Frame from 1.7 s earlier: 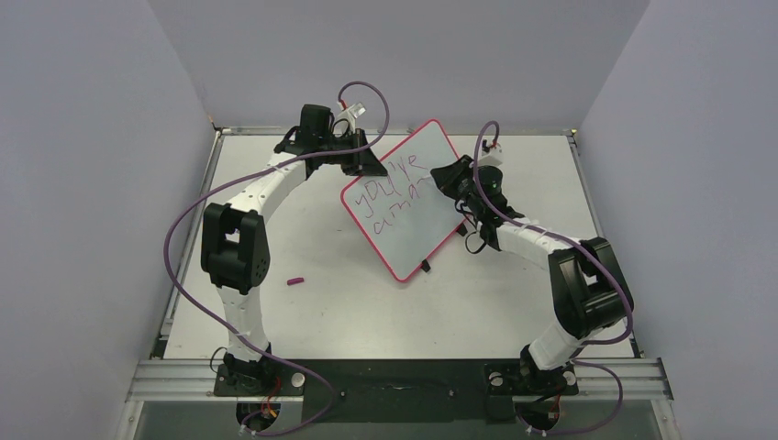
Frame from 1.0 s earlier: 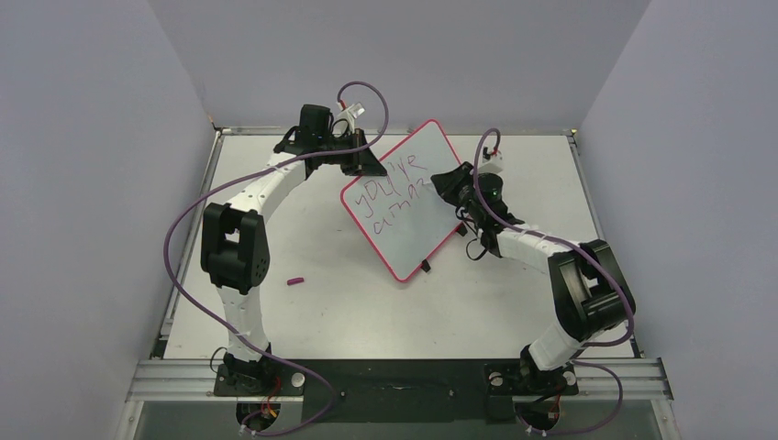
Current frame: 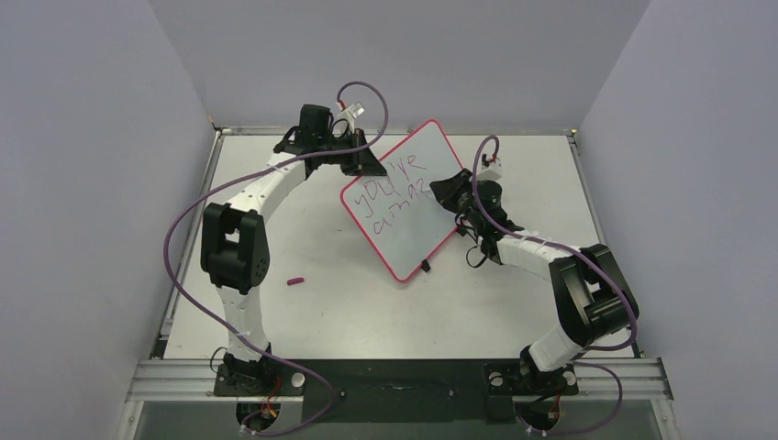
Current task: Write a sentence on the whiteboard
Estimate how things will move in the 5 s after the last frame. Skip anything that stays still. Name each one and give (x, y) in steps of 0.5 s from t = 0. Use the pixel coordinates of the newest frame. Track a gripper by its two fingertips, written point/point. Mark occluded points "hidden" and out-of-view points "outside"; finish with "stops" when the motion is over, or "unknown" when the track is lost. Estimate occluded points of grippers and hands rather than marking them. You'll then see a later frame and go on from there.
white marker pen: (434, 192) (436, 191) (438, 188) (440, 186) (441, 171) (440, 171) (446, 186) (446, 184) (441, 172) stops
robot's right gripper: (431, 185)/(434, 186) (433, 183)/(436, 184) (437, 180)/(439, 181) (439, 180)/(442, 181) (442, 159)/(445, 160) (440, 164)/(443, 165) (445, 180)/(447, 181) (446, 179)/(449, 181) (441, 161)/(443, 162) (435, 163)/(438, 165) (436, 167)/(439, 169)

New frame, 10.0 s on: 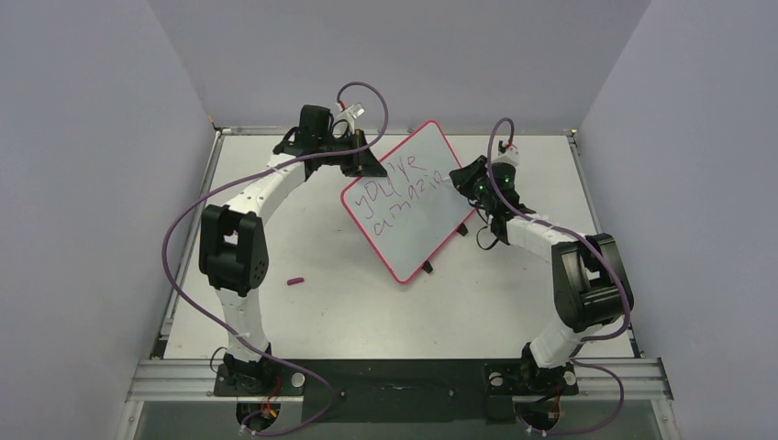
white marker pen: (452, 180) (455, 173) (457, 166) stops
robot's right gripper: (451, 174)/(453, 175) (457, 167)/(459, 168) (459, 156)/(461, 157) (457, 156)/(459, 157) stops

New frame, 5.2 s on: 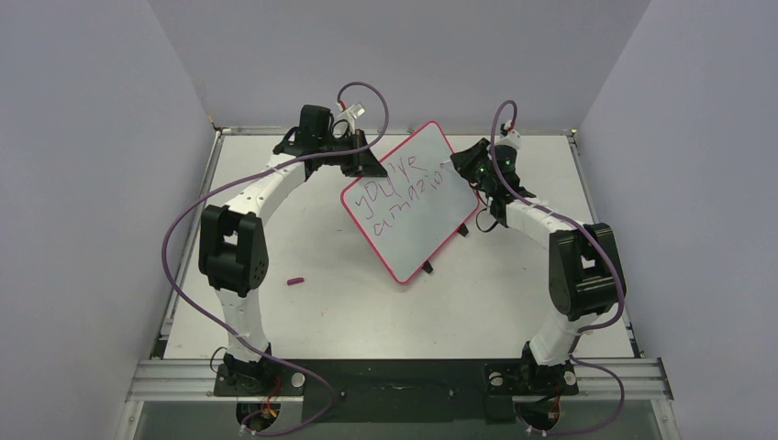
white marker pen: (455, 163) (456, 170) (457, 175) (457, 177) (454, 173) (459, 175) (470, 180) (473, 189) (470, 201) (467, 214) (466, 221)
robot's right gripper: (452, 157)/(454, 158) (453, 165)/(456, 167) (454, 171)/(457, 172) (454, 171)/(456, 173) (451, 167)/(453, 169) (455, 165)/(457, 166) (470, 167)/(473, 169) (473, 183)/(476, 184) (465, 199)/(468, 199) (462, 208)/(465, 208) (463, 216)/(466, 216)

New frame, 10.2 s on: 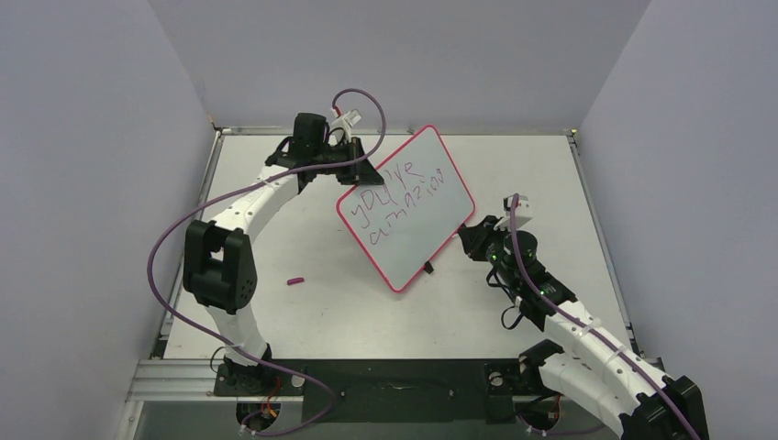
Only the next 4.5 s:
white marker pen: (463, 236) (463, 237) (462, 237) (458, 239) (451, 241) (451, 241) (445, 244) (421, 250) (404, 253) (394, 253)
robot's right gripper: (460, 230)/(463, 230) (459, 231)/(463, 231) (459, 230)/(462, 230) (454, 233)/(457, 233) (444, 232)/(447, 232) (452, 234)/(455, 234) (443, 234)/(446, 234) (417, 245)/(420, 244) (397, 246)/(400, 245) (387, 247)/(390, 246)

